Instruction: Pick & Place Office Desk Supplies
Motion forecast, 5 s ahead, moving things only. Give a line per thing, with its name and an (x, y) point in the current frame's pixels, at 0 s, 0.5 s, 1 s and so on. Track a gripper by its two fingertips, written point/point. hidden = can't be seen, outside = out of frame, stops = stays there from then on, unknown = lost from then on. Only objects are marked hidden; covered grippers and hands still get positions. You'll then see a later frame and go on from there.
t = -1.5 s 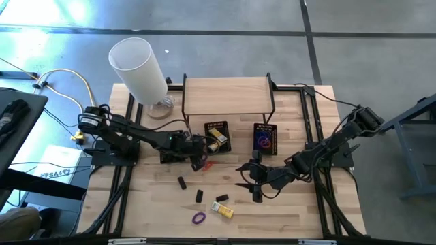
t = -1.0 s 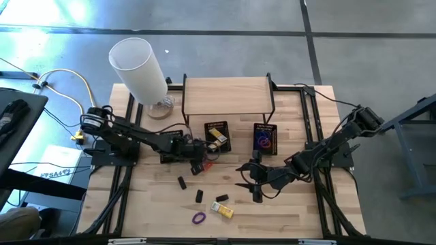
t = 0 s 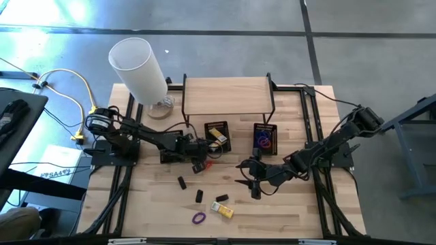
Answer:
purple hair tie: hidden hidden (206, 163) (208, 164) (210, 164) (213, 164) (216, 165) (218, 166) (240, 156) (260, 141) hidden
robot's left gripper: (201, 155)/(201, 156) (204, 158)/(204, 158) (205, 160)/(205, 160) (210, 159)/(210, 159) (211, 159)/(211, 159) (214, 160)/(214, 160) (215, 163)/(215, 163) (215, 160)/(217, 167) (215, 160)/(217, 169) (217, 171)/(217, 180) (216, 173)/(216, 182)
robot's right gripper: (235, 180)/(236, 168) (235, 180)/(236, 168) (235, 180)/(236, 169) (230, 178)/(232, 167) (215, 169)/(218, 159) (212, 168)/(214, 158) (213, 165)/(213, 164) (214, 169)/(214, 169) (234, 156)/(234, 156) (257, 143)/(257, 143) (259, 143)/(260, 142)

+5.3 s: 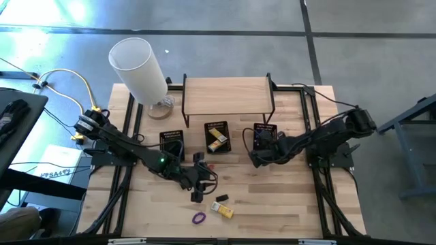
robot's left gripper: (216, 175)/(216, 184) (211, 182)/(210, 191) (198, 185)/(198, 193) (188, 183)/(189, 191) (186, 183)/(185, 195) (184, 177)/(180, 189) (185, 179)/(178, 189) (185, 180)/(179, 186) (185, 180)/(181, 185) (184, 182)/(184, 182) (181, 181)/(181, 181)
robot's right gripper: (258, 143)/(262, 140) (247, 154)/(251, 147) (241, 168)/(243, 160) stops

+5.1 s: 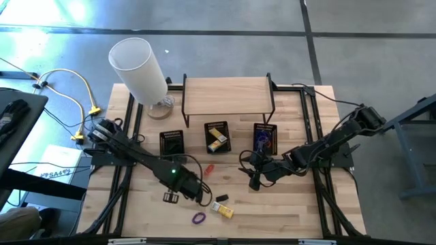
robot's left gripper: (178, 178)/(178, 179) (175, 161)/(175, 161) (167, 149)/(167, 149) (172, 144)/(173, 147) (168, 142)/(170, 146) (173, 157)/(176, 161) (195, 173)/(195, 178) (202, 168)/(204, 177) (207, 160)/(210, 170) (206, 162)/(211, 171) (206, 165)/(210, 173)

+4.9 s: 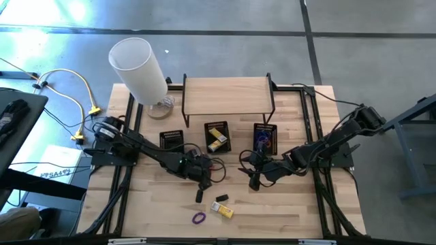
red hair tie: (208, 169) (208, 169) (209, 171) (212, 178) (219, 191) (222, 195) (224, 194) (225, 192) (230, 189) (245, 171) (260, 151)
robot's left gripper: (206, 164)/(210, 173) (204, 166)/(208, 174) (205, 169)/(206, 171) (210, 180)/(211, 181) (216, 195)/(216, 195) (218, 199)/(218, 200) (220, 195)/(220, 195) (221, 194)/(221, 195) (222, 187)/(222, 193) (222, 190)/(221, 198) (219, 194)/(218, 201)
robot's right gripper: (238, 168)/(240, 161) (238, 169)/(240, 161) (238, 172)/(240, 164) (237, 183)/(237, 175) (230, 201)/(228, 193) (226, 197)/(223, 190) (225, 197)/(223, 191) (224, 194)/(224, 193) (226, 194)/(226, 193) (245, 178)/(245, 177) (265, 147)/(265, 147)

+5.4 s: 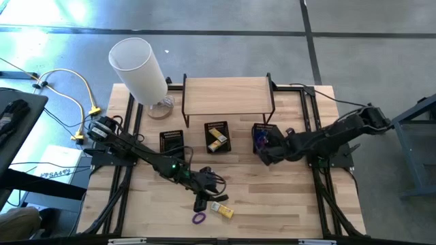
black USB stick: (222, 198) (222, 198) (222, 198) (222, 198) (222, 198) (222, 198) (222, 198) (222, 198) (222, 197) (223, 195) (219, 187)
robot's left gripper: (218, 194)/(217, 201) (211, 194)/(210, 201) (198, 194)/(198, 201) (202, 198)/(202, 205) (204, 199)/(204, 207) (200, 207)/(199, 214) (198, 211)/(197, 219) (197, 211)/(196, 219) (198, 211)/(197, 218) (200, 208)/(200, 216) (209, 188)/(209, 196)
robot's right gripper: (267, 140)/(269, 138) (255, 137)/(262, 131) (246, 188)/(243, 177) (233, 197)/(230, 188) (231, 199)/(229, 190) (230, 202)/(227, 193) (227, 203)/(224, 195) (225, 198)/(223, 190) (222, 195)/(221, 193) (222, 192)/(222, 192) (221, 189)/(221, 189)

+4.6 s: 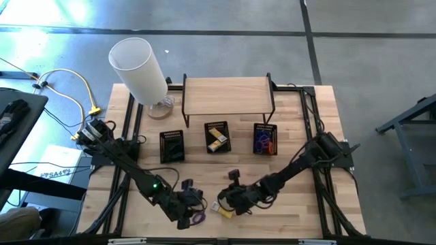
black USB stick: (223, 195) (218, 185) (215, 181) (214, 182) (214, 182) (214, 182) (213, 180) (213, 180) (212, 180) hidden hidden
robot's left gripper: (202, 204)/(202, 212) (210, 187)/(209, 195) (212, 180)/(212, 188) (212, 181)/(212, 189) (212, 181)/(212, 189) (212, 181)/(212, 189) (212, 180)/(213, 188) (213, 180)/(214, 181) (213, 180)/(213, 180) (214, 178)/(214, 178) (195, 163)/(195, 163)
robot's right gripper: (222, 191)/(222, 191) (220, 187)/(220, 187) (215, 179)/(215, 179) (215, 177)/(215, 177) (215, 178)/(215, 178) (215, 178)/(215, 178) (214, 177)/(214, 177) (214, 175)/(214, 175) (215, 178)/(215, 176) (222, 179)/(225, 173) (224, 181)/(228, 175)

